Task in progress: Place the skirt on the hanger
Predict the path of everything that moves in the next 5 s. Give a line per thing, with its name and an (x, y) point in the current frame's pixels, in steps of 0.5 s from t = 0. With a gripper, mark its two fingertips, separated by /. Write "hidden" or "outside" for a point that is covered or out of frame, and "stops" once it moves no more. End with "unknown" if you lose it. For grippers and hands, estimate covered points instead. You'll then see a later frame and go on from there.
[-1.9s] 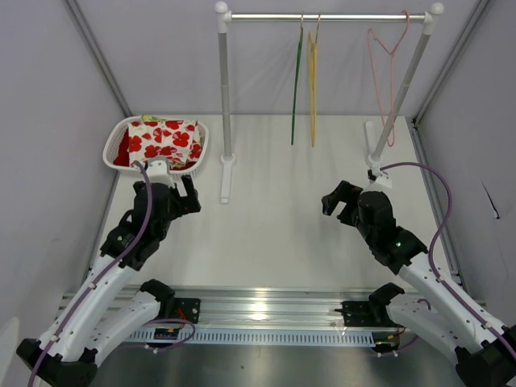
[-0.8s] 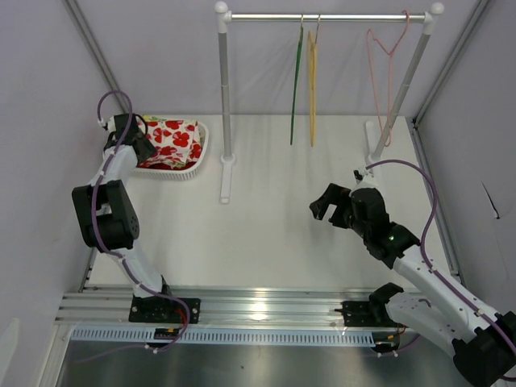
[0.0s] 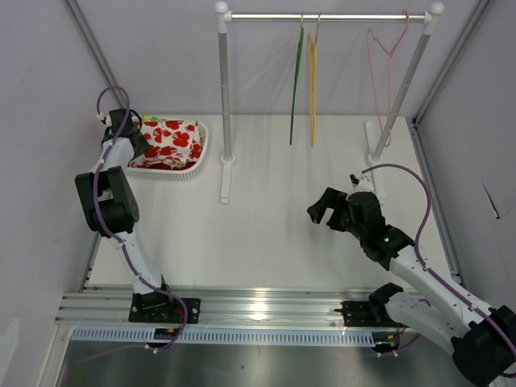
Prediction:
white skirt with red flowers: (164, 143) (164, 143) (164, 143) (164, 143) (165, 144) (166, 143) (169, 143) (177, 140) (208, 162) (259, 218) (261, 219)
robot's left gripper: (129, 160)/(143, 151) (137, 153)/(137, 153) (129, 154)/(142, 147) (133, 160)/(143, 154) (139, 157)/(139, 157) (145, 142)/(145, 142) (162, 144)/(162, 144) (168, 121)/(168, 121) (209, 111)/(209, 111) (257, 226)/(257, 226) (257, 238)/(257, 238)
robot's right gripper: (309, 209)/(333, 215) (310, 210)/(333, 216) (309, 209)/(333, 215) (310, 209)/(333, 215) (310, 209)/(333, 215) (310, 208)/(334, 214) (312, 205)/(336, 210) (313, 193)/(337, 197) (305, 189)/(330, 191) (298, 223)/(321, 226) (290, 248)/(309, 252)

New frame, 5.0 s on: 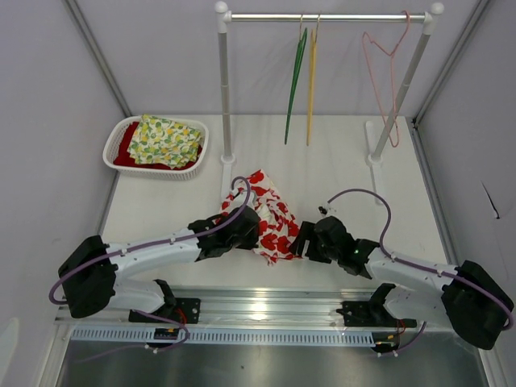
white skirt with red flowers: (261, 219) (261, 219) (261, 219) (261, 218) (262, 218) (262, 218) (270, 213) (279, 202) (280, 174) (284, 161) (293, 197)
robot's left gripper: (257, 238)/(257, 238) (258, 242)/(258, 242) (255, 245)/(269, 248) (262, 269)/(274, 273) (271, 263)/(284, 266) (272, 260)/(278, 262) (266, 258)/(266, 258) (224, 212)/(224, 212) (224, 146)/(224, 146) (229, 147)/(229, 147) (239, 239)/(240, 239)
robot's right gripper: (290, 248)/(309, 252) (297, 247)/(300, 248) (304, 231)/(304, 231) (307, 222)/(307, 222) (309, 225)/(309, 225) (309, 225)/(309, 225) (317, 219)/(317, 219) (342, 172)/(342, 172) (354, 132)/(354, 132) (359, 147)/(359, 147) (353, 231)/(353, 231)

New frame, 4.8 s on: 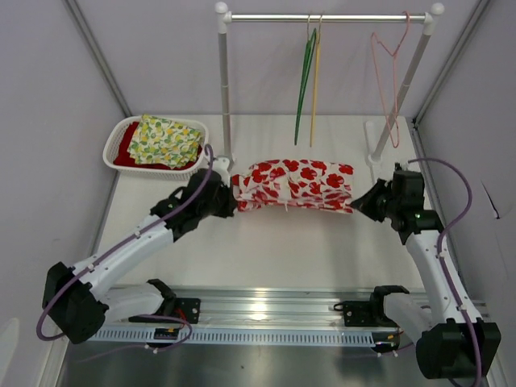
white skirt with red flowers: (293, 185) (294, 209) stops
green hanger: (306, 79) (301, 79) (305, 79) (301, 79) (301, 78) (301, 78) (295, 77) (287, 76) (279, 76) (258, 93) (233, 154)
robot's left gripper: (235, 203)/(235, 203) (232, 237)/(244, 239) (242, 160)/(262, 164) (270, 75)/(292, 78) (288, 59)/(310, 63) (287, 64)/(303, 67) (293, 66)/(297, 66) (293, 54)/(293, 54) (281, 64)/(281, 64) (258, 80)/(258, 80) (226, 139)/(226, 139)
robot's right gripper: (354, 203)/(354, 203) (355, 229)/(361, 234) (355, 209)/(367, 218) (354, 207)/(364, 214) stops

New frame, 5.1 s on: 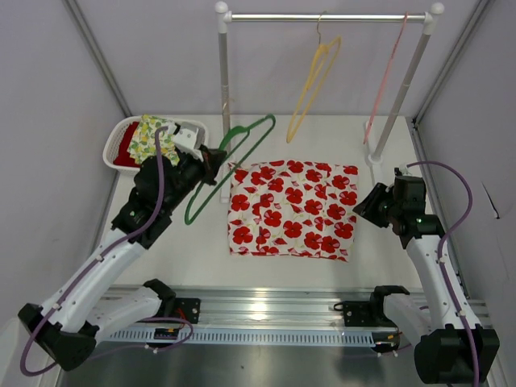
green hanger: (230, 161) (259, 220) (290, 247) (300, 251) (302, 255) (302, 256) (302, 254) (302, 252) (301, 250) (301, 247) (298, 243)
robot's left gripper: (225, 150)/(225, 150) (252, 210)/(252, 210) (285, 238)/(285, 238) (293, 241)/(293, 241) (292, 247)/(292, 247) (293, 244)/(293, 244) (293, 241)/(293, 241) (294, 242)/(294, 242) (293, 241)/(293, 241) (292, 237)/(292, 237) (287, 232)/(287, 232)
robot's right gripper: (355, 209)/(361, 213) (348, 215)/(354, 218) (348, 223)/(354, 226) (346, 244)/(351, 247) (345, 251)/(350, 254) (345, 251)/(351, 255) (343, 259)/(349, 263) (343, 256)/(353, 263) (344, 254)/(346, 256) (349, 240)/(350, 241) (360, 239)/(361, 240)

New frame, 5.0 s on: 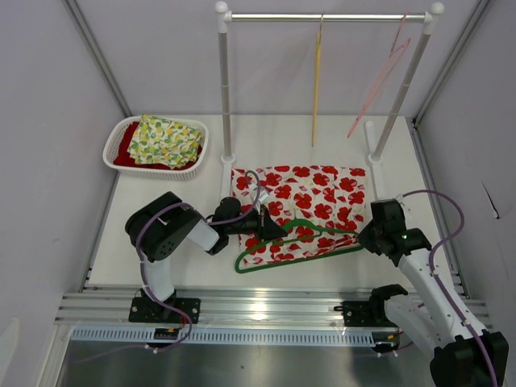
green hanger: (298, 243) (297, 240) (296, 237) (296, 236) (296, 236) (296, 235) (296, 235) (296, 234) (297, 232) (298, 226) (294, 220)
robot's left gripper: (287, 233)/(287, 233) (284, 229)/(284, 229) (283, 228)/(283, 228) (284, 226)/(284, 226) (284, 226)/(284, 226) (284, 226)/(284, 226) (284, 226)/(284, 226) (285, 226)/(285, 226) (285, 224)/(285, 224) (287, 218)/(287, 218) (283, 210)/(283, 210)
robot's right gripper: (360, 239)/(360, 240) (370, 237)/(371, 237) (366, 235)/(372, 240) (327, 235)/(340, 239) (274, 243)/(288, 241) (254, 251)/(268, 247) (256, 254)/(262, 252) (259, 249)/(259, 249) (261, 254)/(261, 254) (261, 269)/(261, 269) (263, 274)/(263, 274)

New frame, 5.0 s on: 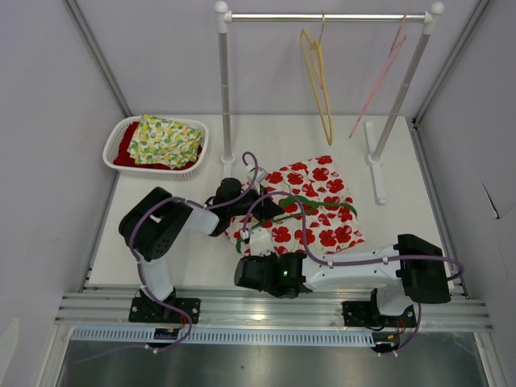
white skirt with red flowers: (295, 216) (292, 218) (288, 220) (285, 220) (285, 220) (285, 220) (286, 220) (287, 219) (289, 219) (290, 219) (284, 212)
green hanger: (294, 219) (292, 217) (290, 216) (288, 214) (287, 214) (287, 214) (286, 213) (284, 210) (282, 208) (280, 204) (273, 190)
robot's left gripper: (283, 210)/(283, 210) (282, 208)/(282, 208) (278, 208)/(278, 208) (275, 207)/(275, 207) (275, 207)/(275, 207) (275, 207)/(275, 207) (274, 207)/(274, 207) (271, 204)/(271, 204) (271, 203)/(271, 203) (272, 200)/(272, 200) (269, 188)/(269, 188)
robot's right gripper: (263, 274)/(263, 274) (275, 286)/(277, 285) (298, 238)/(317, 241) (349, 227)/(361, 236) (353, 222)/(361, 230) (352, 215)/(361, 224) (358, 220)/(358, 220) (361, 219)/(361, 219) (364, 224)/(364, 224) (368, 223)/(368, 223) (359, 196)/(372, 208)

